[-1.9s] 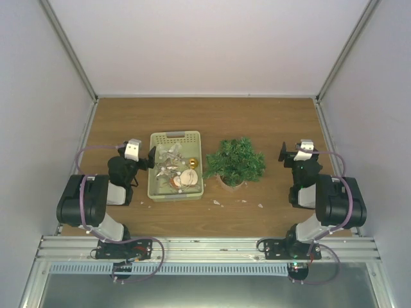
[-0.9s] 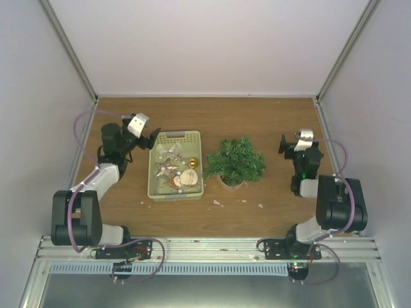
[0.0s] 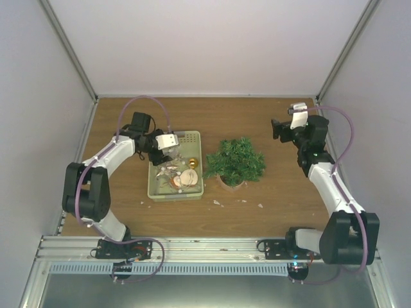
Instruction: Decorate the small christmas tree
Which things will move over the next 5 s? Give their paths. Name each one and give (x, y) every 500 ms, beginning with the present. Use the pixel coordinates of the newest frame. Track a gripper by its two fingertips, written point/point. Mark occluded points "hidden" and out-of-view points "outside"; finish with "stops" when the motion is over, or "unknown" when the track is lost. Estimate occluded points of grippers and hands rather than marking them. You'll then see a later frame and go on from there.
string of white ball lights: (173, 172) (173, 172) (173, 171) (173, 171) (174, 170) (175, 167) (178, 155) (179, 140) (181, 126) (181, 113) (173, 104)
silver star ornament: (166, 169) (166, 169) (166, 168) (166, 168) (166, 168) (167, 167) (171, 161) stops
robot's left gripper: (167, 141)/(171, 160) (166, 152)/(168, 158) (167, 141)/(167, 141) (167, 144)/(169, 153) (169, 151)/(170, 153) (170, 141)/(170, 142) (167, 119)/(167, 119) (164, 98)/(164, 98) (161, 69)/(161, 69) (160, 50)/(160, 50) (153, 29)/(153, 30)
robot's right gripper: (272, 120)/(295, 115) (270, 123)/(290, 118) (268, 123)/(287, 119) (268, 123)/(287, 118) (267, 124)/(286, 119) (267, 123)/(286, 118) (272, 116)/(292, 111) (273, 108)/(295, 101) (265, 93)/(285, 82) (219, 104)/(232, 87) (194, 117)/(206, 102)

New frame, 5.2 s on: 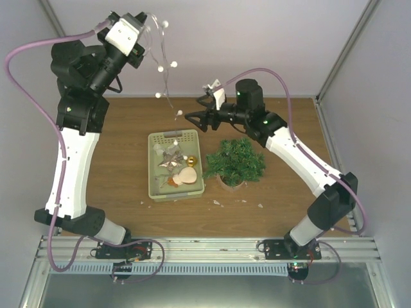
string of white ball lights: (169, 97) (169, 94) (169, 95) (173, 99) (176, 116) (178, 129) (182, 113) (195, 99) (199, 90) (206, 75) (223, 73)
light green plastic basket: (176, 166) (176, 166) (176, 166) (176, 166) (176, 166) (176, 166) (176, 166) (176, 166) (175, 166) (174, 164) (162, 165)
gold bauble: (191, 161) (191, 161) (191, 161) (191, 161) (191, 161) (191, 161) (191, 161) (191, 161) (191, 160) (187, 156) (178, 157)
silver star ornament: (171, 161) (171, 161) (171, 161) (171, 161) (171, 161) (171, 161) (171, 161) (171, 161) (170, 160) (167, 159) (159, 160)
wooden snowman ornament: (184, 176) (184, 176) (184, 176) (184, 176) (184, 176) (184, 176) (184, 177) (185, 178) (185, 179) (183, 178) (173, 179)
robot's left gripper: (145, 16)/(145, 16) (145, 12)/(145, 13) (147, 13)/(148, 13) (153, 27)/(154, 28) (144, 19)/(159, 30) (155, 44)/(169, 54) (139, 77)/(152, 86) (151, 116)/(162, 128) (154, 138)/(163, 152) (148, 149)/(155, 162) (144, 146)/(149, 160)
robot's right gripper: (186, 116)/(197, 101) (169, 116)/(179, 98) (165, 112)/(170, 102) (169, 106)/(169, 105) (173, 102)/(173, 102) (171, 77)/(171, 76) (178, 59)/(179, 58) (192, 42)/(192, 42) (195, 33)/(195, 33) (209, 7)/(209, 7) outside

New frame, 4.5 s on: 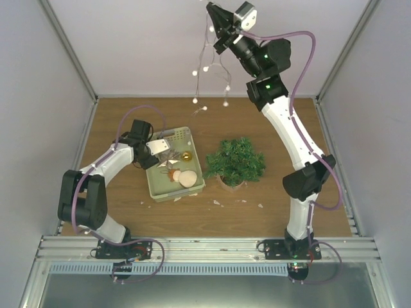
string of white ball lights: (207, 74) (224, 73) (231, 73) (223, 75) (211, 76) (212, 78) (213, 81) (218, 86) (226, 91) stops
light green plastic basket: (173, 164) (162, 165) (151, 166) (144, 166) stops
gold bauble: (186, 156) (178, 158) (169, 158) (162, 158) stops
silver star ornament: (167, 159) (159, 160) (150, 161) (144, 160) stops
wooden snowman ornament: (183, 178) (172, 179) (162, 180) (155, 180) stops
robot's left gripper: (147, 149)/(154, 162) (143, 145)/(148, 160) (124, 135)/(128, 153) (130, 106)/(136, 130) (175, 97)/(183, 121) (195, 112)/(202, 132) (203, 122)/(208, 137) (205, 125)/(206, 129) (201, 127)/(202, 131) (208, 125)/(210, 136) (213, 135)/(215, 145)
robot's right gripper: (210, 4)/(211, 4) outside outside outside (213, 9)/(213, 8) (210, 16)/(210, 16) (212, 15)/(212, 14) (218, 19)/(219, 19) (230, 26)/(230, 26) stops

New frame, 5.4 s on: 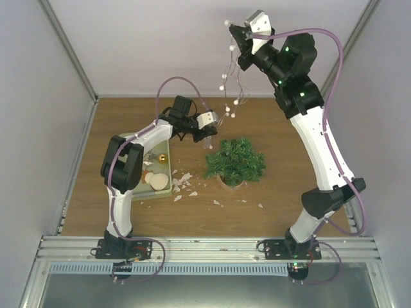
string of white ball lights: (227, 94) (260, 107) (277, 125) (276, 138) (286, 152) (281, 158) (279, 171) (270, 180) (266, 182) (263, 184) (262, 185)
robot's left gripper: (217, 131)/(217, 134) (220, 130)/(220, 130) (230, 138)/(230, 138) (229, 141)/(229, 141) (230, 144)/(230, 144) (234, 145)/(234, 146) (233, 146)/(234, 147) (235, 146)/(235, 148) (234, 146)/(235, 148) (234, 145)/(235, 150) (231, 143)/(233, 150)
robot's right gripper: (232, 27)/(233, 27) (291, 42)/(291, 42) (309, 77)/(309, 77) (316, 102)/(316, 102) (315, 125)/(315, 125) (317, 139)/(318, 139) (307, 152)/(307, 152) (287, 169)/(288, 169) (271, 172)/(272, 172) (267, 175)/(267, 175) (264, 178)/(264, 177)

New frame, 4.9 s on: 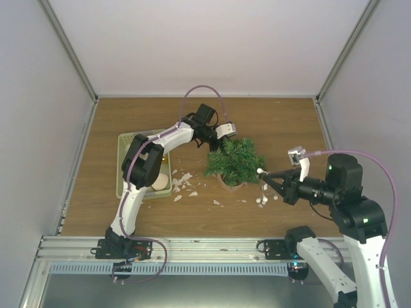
string of white ball lights: (262, 185) (262, 180) (271, 171) (271, 173) (267, 175) (260, 180) (259, 179) (258, 177) stops
robot's left gripper: (232, 144)/(233, 151) (230, 140)/(232, 147) (230, 140)/(232, 148) (229, 140)/(232, 148) (218, 125)/(223, 131) (202, 101)/(210, 111) (197, 130)/(206, 149) (224, 166)/(225, 192) (235, 187)/(233, 213) (239, 189)/(238, 204) (240, 192)/(240, 194)
robot's right gripper: (264, 177)/(264, 177) (272, 168)/(272, 168) (287, 149)/(287, 149) (288, 150)/(288, 149) (273, 156)/(273, 156) (265, 160)/(265, 160) (261, 157)/(262, 157) (260, 154)/(260, 153) stops

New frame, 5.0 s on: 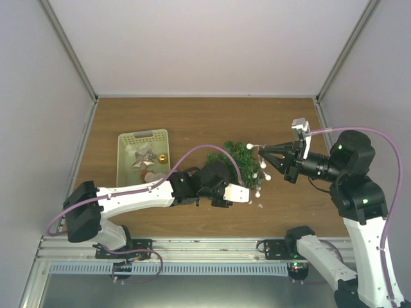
string of white ball lights: (258, 176) (259, 172) (261, 169) (261, 169) (261, 169) (262, 171) (263, 176) (257, 182) (250, 188) (243, 186) (237, 185)
robot's left gripper: (240, 192)/(240, 194) (244, 186)/(244, 186) (248, 181)/(248, 181) (249, 180)/(249, 180) (251, 184)/(251, 184) (250, 191)/(250, 191) (254, 191)/(254, 191) (241, 194)/(240, 194) (228, 200)/(228, 200) (217, 188)/(217, 189) (205, 171)/(205, 171)
robot's right gripper: (259, 151)/(260, 150) (260, 147)/(260, 147) (264, 143)/(265, 142) (265, 140)/(265, 139) (265, 140)/(266, 140) (266, 140)/(266, 140) (270, 139)/(270, 138) (267, 144)/(267, 143) (265, 169)/(265, 168) (259, 176)/(258, 175) (256, 179)/(255, 176)

